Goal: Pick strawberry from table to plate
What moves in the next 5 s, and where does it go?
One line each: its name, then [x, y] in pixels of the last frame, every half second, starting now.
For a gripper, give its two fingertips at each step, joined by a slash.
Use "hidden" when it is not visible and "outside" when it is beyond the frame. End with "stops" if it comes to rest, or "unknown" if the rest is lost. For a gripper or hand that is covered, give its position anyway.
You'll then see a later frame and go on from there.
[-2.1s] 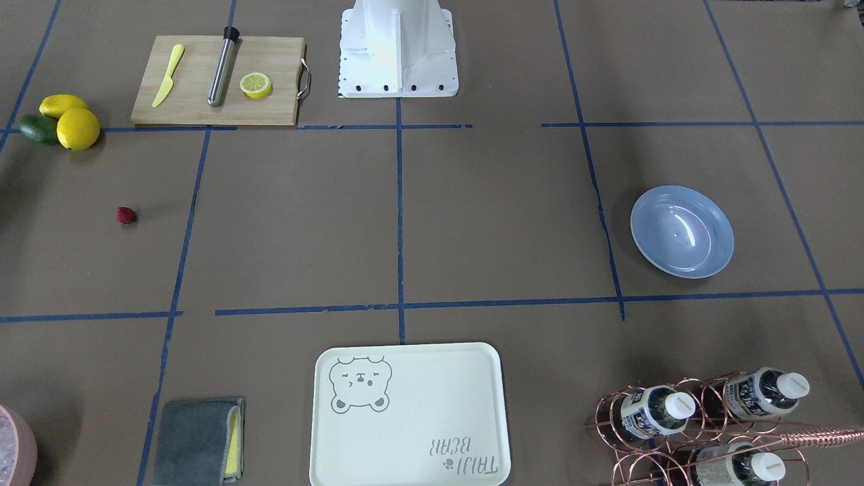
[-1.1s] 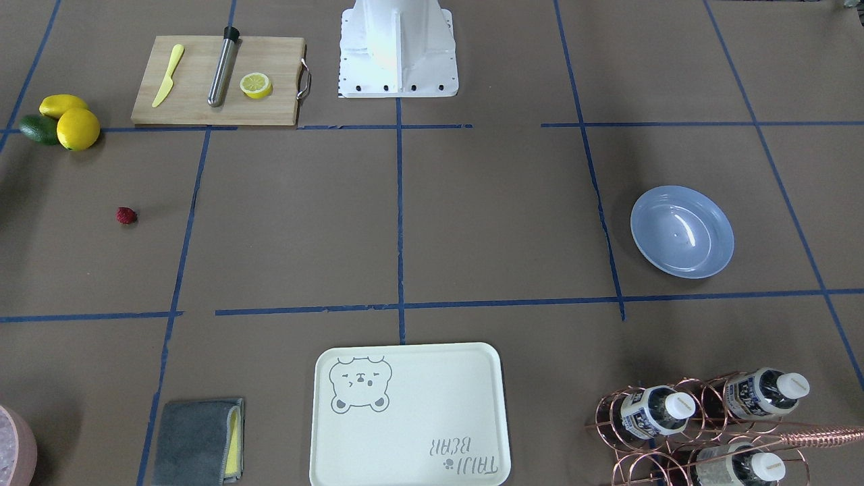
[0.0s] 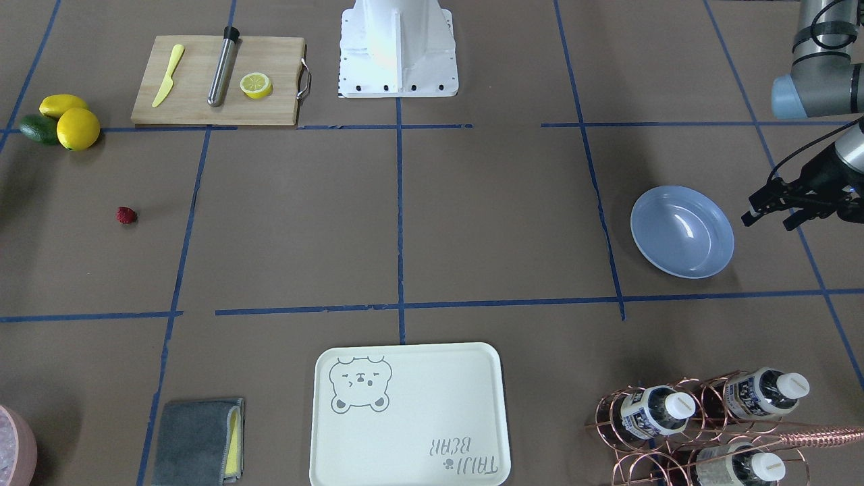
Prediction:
blue plate: [682, 232] [682, 232] [681, 232] [671, 230] [641, 220] [610, 210] [521, 203] [410, 198] [404, 199] [398, 200] [396, 200]
robot's left gripper: [772, 228]/[734, 224] [746, 230]/[712, 228] [735, 232]/[712, 230] [723, 232]/[722, 232] [707, 216]/[706, 216] [668, 203]/[666, 202] [515, 194]/[513, 195] [458, 186]/[457, 186] [454, 183]/[447, 183] [498, 185]/[463, 190] [588, 189]/[540, 195]
robot's right gripper: outside outside outside outside outside outside outside outside outside outside [11, 215]/outside

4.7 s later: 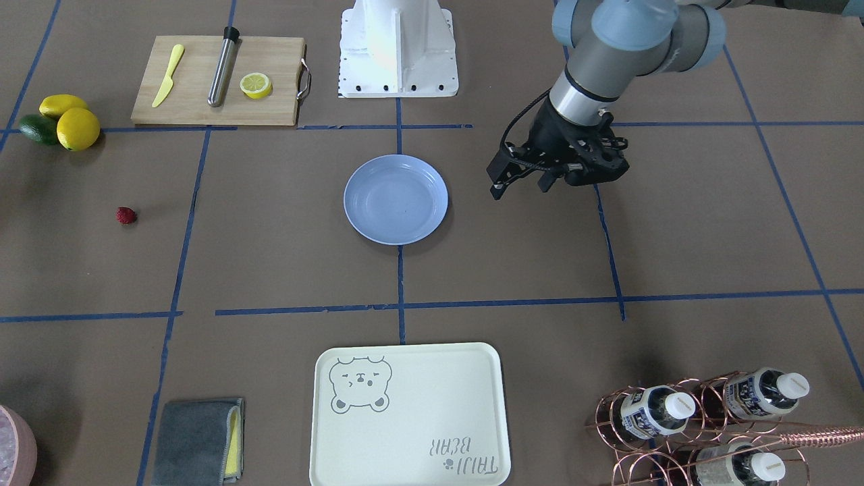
red strawberry: [127, 216] [127, 216] [127, 216] [127, 216] [128, 215] [131, 213] [141, 211] [192, 213] [265, 208] [338, 203] [397, 199]
robot's left gripper: [539, 187]/[495, 193] [630, 188]/[579, 194] [688, 195]/[633, 200] [694, 198]/[640, 203] [694, 198]/[640, 203] [695, 198]/[641, 204] [699, 197]/[645, 203] [708, 198]/[653, 201] [771, 204]/[710, 203] outside/[797, 207] outside/[829, 210]
robot's right gripper: outside [62, 219]/[10, 227] [127, 214]/[78, 221] [151, 208]/[103, 216] [148, 206]/[104, 212] [140, 211]/[123, 213] [153, 204]/[137, 207] [244, 207]/[227, 210] [359, 197]/[342, 199] [398, 198]/[383, 199] [404, 195]/[389, 195]

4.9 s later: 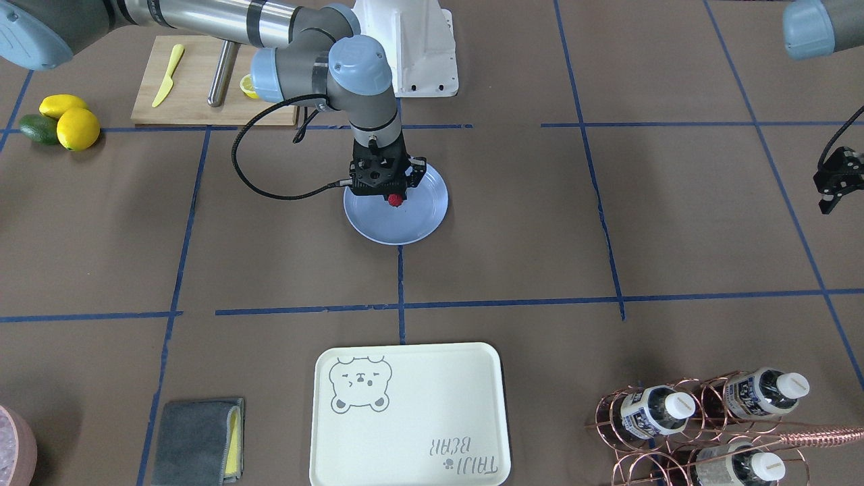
red strawberry: [394, 198] [407, 202] [417, 203] [424, 203] stops
robot's left gripper: outside/[827, 209] outside/[837, 210] outside/[846, 203] outside/[843, 198] outside/[848, 195] outside/[850, 195] outside/[852, 191] outside outside stops
robot's right gripper: [404, 195]/[389, 196] [418, 189]/[381, 191] [367, 199]/[317, 202] [222, 204]/[161, 214] [18, 189]/outside outside outside outside outside stops

